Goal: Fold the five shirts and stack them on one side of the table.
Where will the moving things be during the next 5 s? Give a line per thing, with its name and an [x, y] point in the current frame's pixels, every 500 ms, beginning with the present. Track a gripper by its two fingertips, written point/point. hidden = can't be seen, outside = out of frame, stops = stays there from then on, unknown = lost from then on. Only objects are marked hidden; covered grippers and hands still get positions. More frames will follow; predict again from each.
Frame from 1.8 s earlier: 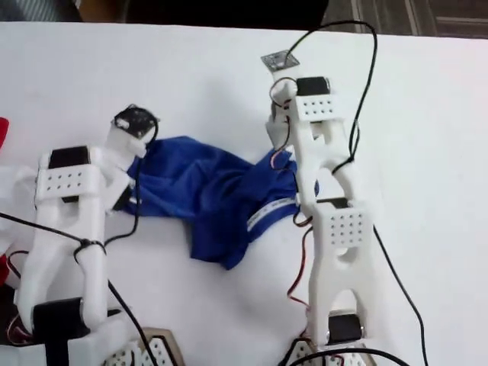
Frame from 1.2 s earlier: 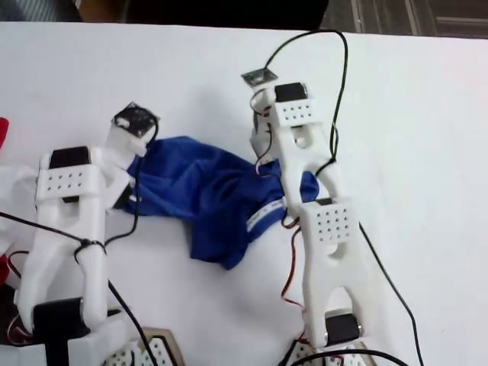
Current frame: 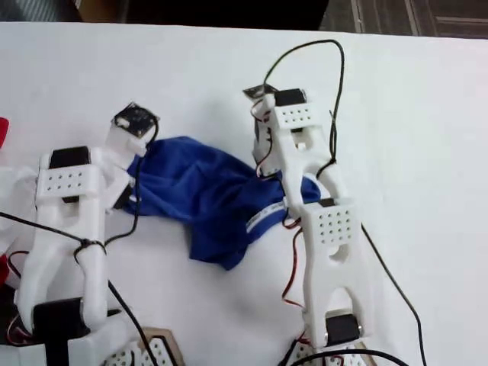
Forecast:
blue printed T-shirt: [220, 197] [220, 197] [219, 192] [228, 197] [235, 204] [239, 208] [243, 212] [240, 211] [236, 210] [232, 208] [245, 200]
left gripper: [131, 180]/[133, 175] [131, 180]/[133, 175] [127, 174]/[128, 169] [148, 173]/[149, 168] [165, 177]/[165, 172] [164, 187]/[163, 181] [163, 196]/[162, 190] [161, 194]/[160, 189] [158, 191]/[157, 185] [155, 187]/[155, 181] [158, 175]/[157, 170]
right gripper: [268, 178]/[282, 172] [273, 177]/[278, 174] [290, 148]/[295, 145] [316, 176]/[320, 172] [334, 211]/[337, 206] [338, 232]/[341, 226] [342, 252]/[345, 247] [336, 255]/[340, 250] [329, 253]/[333, 248] [322, 252]/[326, 247] [339, 222]/[343, 216]

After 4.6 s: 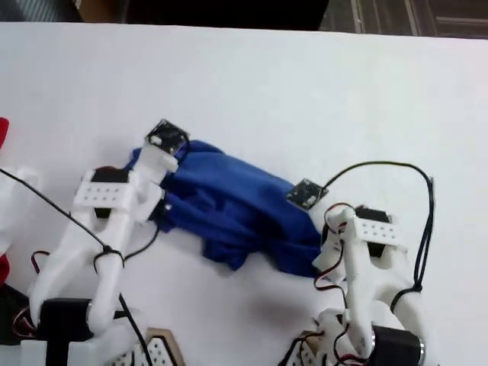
blue printed T-shirt: [231, 207] [248, 198] [265, 189] [288, 173] [311, 141] [289, 169] [274, 203] [269, 185] [261, 167] [260, 175] [260, 188]
left gripper: [155, 186]/[154, 181] [158, 172]/[157, 167] [162, 159]/[161, 153] [166, 140]/[165, 134] [159, 121]/[156, 115] [113, 144]/[109, 143] [103, 160]/[100, 160] [137, 130]/[134, 125] [154, 108]/[151, 102] [161, 132]/[158, 127] [162, 175]/[159, 171]
right gripper: [320, 252]/[324, 246] [344, 214]/[347, 208] [367, 176]/[370, 171] [397, 133]/[401, 127] [444, 90]/[448, 83] [457, 125]/[462, 119] [433, 161]/[438, 156] [396, 124]/[400, 118] [377, 98]/[381, 93] [364, 116]/[368, 111] [358, 153]/[362, 148]

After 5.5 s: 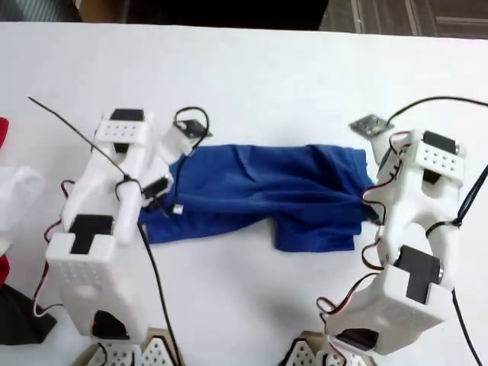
left gripper: [166, 206]/[162, 201] [165, 207]/[162, 203] [163, 185]/[143, 163] [165, 184]/[149, 166] [172, 226]/[156, 209] [165, 162]/[149, 151] [163, 166]/[151, 160] [154, 168]/[146, 163] [146, 155]/[134, 152] [158, 181]/[145, 174] [172, 224]/[160, 212]
right gripper: [369, 204]/[373, 200] [353, 215]/[362, 206] [352, 206]/[366, 192] [330, 190]/[344, 179] [327, 175]/[341, 165] [326, 171]/[341, 162] [319, 177]/[333, 169] [322, 173]/[335, 166] [334, 166]/[346, 160] [329, 195]/[342, 187] [310, 235]/[323, 225]

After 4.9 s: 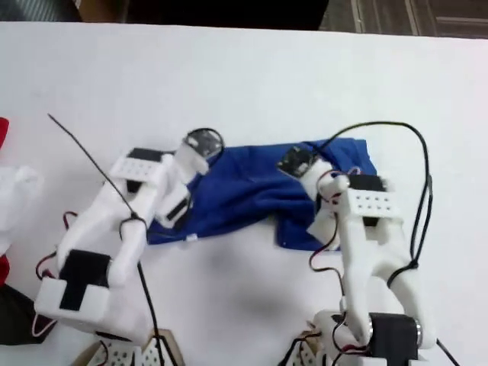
blue printed T-shirt: [259, 194] [250, 191] [250, 191] [251, 191] [253, 191] [253, 191] [253, 191] [251, 192] [245, 186] stops
left gripper: [178, 226]/[165, 213] [152, 215]/[143, 206] [157, 211]/[146, 200] [162, 207]/[151, 195] [165, 204]/[158, 196] stops
right gripper: [316, 236]/[329, 226] [287, 235]/[301, 222] [307, 240]/[320, 227] [322, 246]/[334, 233] [319, 258]/[332, 245] [289, 268]/[298, 251] [287, 264]/[296, 249] [293, 238]/[298, 232] [307, 202]/[312, 196] [312, 185]/[318, 179] [317, 168]/[324, 162]

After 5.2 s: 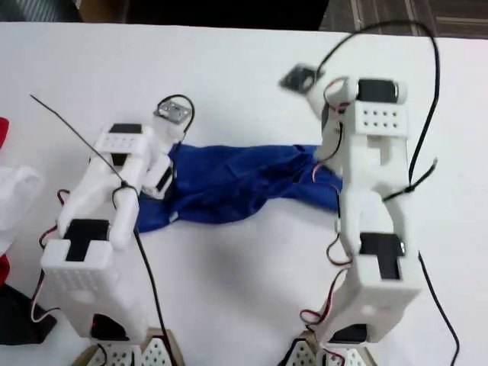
blue printed T-shirt: [242, 182] [240, 182] [239, 180] [239, 179] [239, 180] [239, 179] [240, 178] [241, 178] [241, 178] [241, 178] [229, 178]
left gripper: [165, 204]/[158, 196] [165, 204]/[158, 196] [165, 204]/[158, 196] [164, 203]/[157, 196] [162, 202]/[154, 195] [153, 196]/[144, 189] [140, 165]/[128, 161] [143, 160]/[128, 157] [151, 162]/[129, 160] [153, 170]/[127, 165] [138, 178]/[121, 173]
right gripper: [319, 161]/[326, 155] [284, 201]/[293, 191] [268, 178]/[280, 167] [273, 170]/[285, 161] [306, 184]/[319, 174] [330, 188]/[343, 178] [352, 178]/[365, 168] [362, 182]/[376, 170] [360, 196]/[374, 182] [358, 201]/[371, 187] [358, 206]/[371, 191]

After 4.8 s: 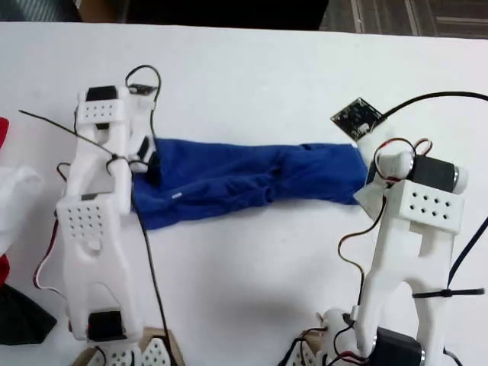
blue printed T-shirt: [241, 178] [210, 178] [233, 174] [274, 176] [272, 176] [272, 180] stops
left gripper: [155, 182]/[129, 175] [114, 172]/[108, 169] [192, 143]/[185, 140] [294, 147]/[290, 143] [305, 163]/[296, 153] [215, 153]/[202, 146] [141, 150]/[126, 146] [135, 176]/[123, 173] [130, 196]/[120, 194] stops
right gripper: [358, 201]/[371, 187] [358, 213]/[371, 197] [385, 247]/[396, 234] [404, 274]/[416, 262] [401, 277]/[413, 265] [349, 225]/[361, 213] [299, 181]/[311, 170] [258, 172]/[271, 162] [238, 165]/[251, 158] [281, 172]/[295, 164] [292, 179]/[305, 169]

